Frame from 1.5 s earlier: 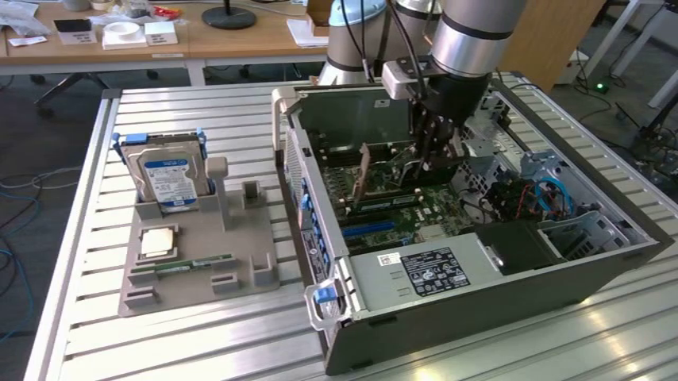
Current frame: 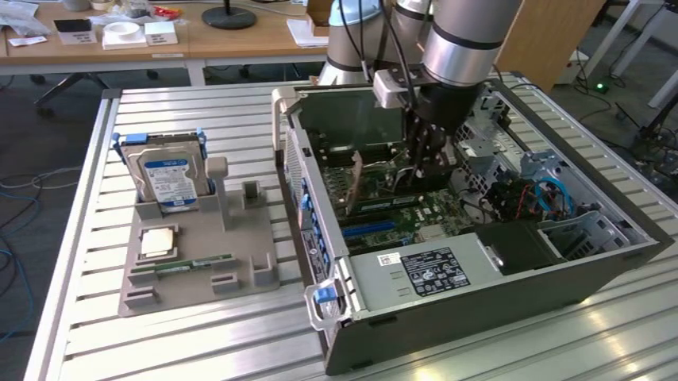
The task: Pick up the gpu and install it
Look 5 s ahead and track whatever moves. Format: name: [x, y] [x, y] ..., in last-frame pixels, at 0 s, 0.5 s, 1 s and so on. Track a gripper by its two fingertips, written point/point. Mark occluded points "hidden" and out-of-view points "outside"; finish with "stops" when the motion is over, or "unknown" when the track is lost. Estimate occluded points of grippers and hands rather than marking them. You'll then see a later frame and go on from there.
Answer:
graphics card: [404, 178] [401, 181] [398, 183] [396, 184] [395, 185] [395, 186] [394, 186] [393, 187] stops
gripper: [410, 175]/[414, 183] [407, 177]/[412, 185] [405, 180]/[409, 188] [403, 181]/[407, 189] [402, 182]/[406, 190] [402, 182]/[406, 190] [401, 183]/[405, 191] stops

